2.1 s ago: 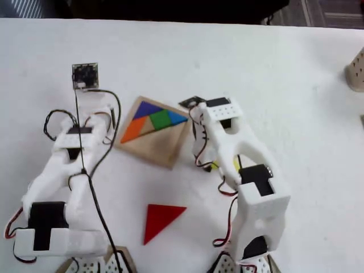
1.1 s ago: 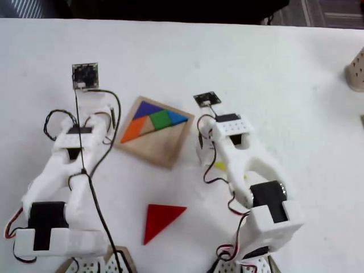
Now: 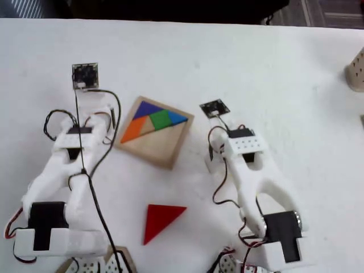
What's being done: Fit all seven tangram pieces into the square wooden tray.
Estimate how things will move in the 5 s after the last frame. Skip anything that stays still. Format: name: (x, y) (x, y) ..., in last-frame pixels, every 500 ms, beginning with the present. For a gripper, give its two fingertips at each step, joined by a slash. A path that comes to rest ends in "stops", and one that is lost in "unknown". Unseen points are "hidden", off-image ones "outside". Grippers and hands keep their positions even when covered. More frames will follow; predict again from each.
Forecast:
yellow triangle piece: (251, 168) (251, 168) (251, 168) (249, 168) (248, 167) (248, 166) (248, 164) (254, 162) (267, 156) (281, 149) (295, 142)
right gripper: (232, 167)/(245, 162) (232, 168)/(245, 163) (234, 165)/(247, 160) (235, 164)/(247, 159) (234, 163)/(247, 158) (237, 162)/(249, 157) (238, 159)/(250, 155) (245, 156)/(258, 153) (260, 154)/(272, 149) (276, 151)/(288, 146) (292, 149)/(304, 142)

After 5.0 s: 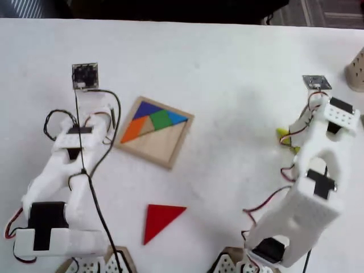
yellow triangle piece: (295, 142) (298, 139) (283, 138) (254, 150) (238, 161) (238, 159) (226, 143) (210, 132) (196, 126) (202, 123) (209, 121)
square wooden tangram tray: (155, 133) (155, 133) (155, 133) (155, 133) (161, 132) (171, 131) stops
left gripper: (100, 140)/(108, 140) (102, 140)/(109, 140) (98, 139)/(106, 139) (98, 134)/(106, 134) (117, 137)/(125, 138) (135, 144)/(143, 145) (108, 136)/(116, 136) (90, 130)/(98, 129) stops
right gripper: (292, 149)/(304, 142) (289, 149)/(301, 139) (273, 140)/(288, 133) (244, 149)/(260, 142) (230, 160)/(245, 154) (231, 160)/(245, 153) (219, 146)/(233, 138) (202, 134)/(217, 127) (188, 129)/(202, 121) (204, 121)/(221, 116) (220, 113)/(239, 112)

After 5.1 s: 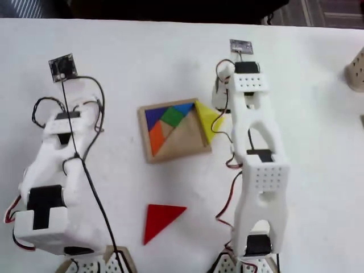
yellow triangle piece: (210, 120) (208, 124) (204, 131) (203, 133) (203, 133) (203, 133) (203, 133) (204, 133) (201, 135) (196, 137) (192, 138)
left gripper: (91, 130)/(99, 129) (91, 130)/(99, 129) (91, 130)/(99, 129) (113, 133)/(121, 133) (168, 140)/(175, 142) (196, 149)/(203, 153) (192, 147)/(199, 151) (184, 144)/(191, 147) (173, 144)/(181, 146) (179, 147)/(186, 149) (191, 149)/(198, 153)
right gripper: (223, 111)/(242, 111) (222, 117)/(236, 117) (214, 114)/(228, 113) (226, 112)/(240, 110) (246, 122)/(259, 121) (257, 125)/(270, 124) (258, 125)/(271, 124) (258, 124)/(271, 124) (256, 123)/(269, 123) (254, 122)/(267, 122) (253, 122)/(266, 121)

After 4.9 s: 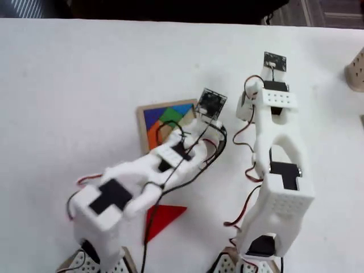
yellow triangle piece: (193, 138) (188, 140) (185, 142) (183, 142) (179, 143) (175, 144) stops
left gripper: (194, 150)/(201, 154) (181, 147)/(188, 150) (170, 142)/(177, 145) (166, 140)/(173, 143) (169, 143)/(176, 145) (172, 145)/(180, 148) (148, 165)/(155, 167) (116, 180)/(123, 182) (79, 181)/(86, 179) (55, 169)/(61, 164) (44, 162)/(49, 157)
right gripper: (253, 122)/(266, 121) (253, 122)/(266, 121) (253, 122)/(266, 121) (253, 122)/(266, 121) (253, 122)/(266, 121) (253, 122)/(266, 121) (252, 122)/(265, 121) (241, 130)/(254, 128) (210, 168)/(220, 161) (181, 221)/(185, 210) (171, 239)/(172, 228)

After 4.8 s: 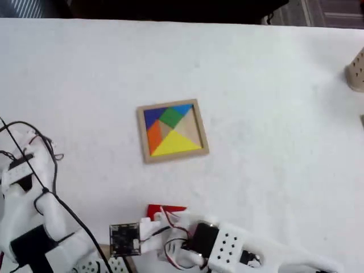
red triangle piece: (160, 219) (162, 211) (169, 194) (174, 185) stops
left gripper: (44, 162)/(49, 157) (44, 162)/(49, 156) (44, 162)/(49, 156) (51, 161)/(57, 156) (89, 166)/(97, 165) (134, 184)/(143, 191) (155, 188)/(169, 207) (162, 178)/(177, 202) (163, 172)/(174, 197) (163, 172)/(171, 198) (167, 171)/(174, 197)
right gripper: (174, 243)/(175, 231) (170, 227)/(172, 216) (176, 204)/(181, 193) (194, 189)/(203, 181) (231, 184)/(242, 180) (250, 184)/(262, 183) (251, 186)/(263, 184) (251, 186)/(263, 184) (250, 187)/(262, 184) (249, 188)/(261, 185) (245, 192)/(257, 187)

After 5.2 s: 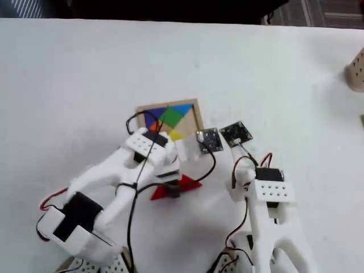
yellow triangle piece: (175, 144) (175, 144) (176, 143) (176, 142) (176, 141) (175, 137) stops
square wooden tangram tray: (172, 131) (172, 131) (172, 129) (172, 129) (172, 128) (172, 123) stops
red triangle piece: (174, 185) (174, 182) (174, 178) (174, 177) (174, 177) (173, 169) (172, 166) (168, 166) (169, 173) stops
left gripper: (169, 169)/(176, 196) (169, 167)/(176, 193) (170, 163)/(179, 189) (170, 162)/(177, 191) (169, 162)/(174, 191) (168, 159)/(173, 181) (166, 154)/(175, 175) (163, 154)/(175, 177) (167, 162)/(175, 189) (165, 160)/(180, 183) (157, 160)/(181, 178)

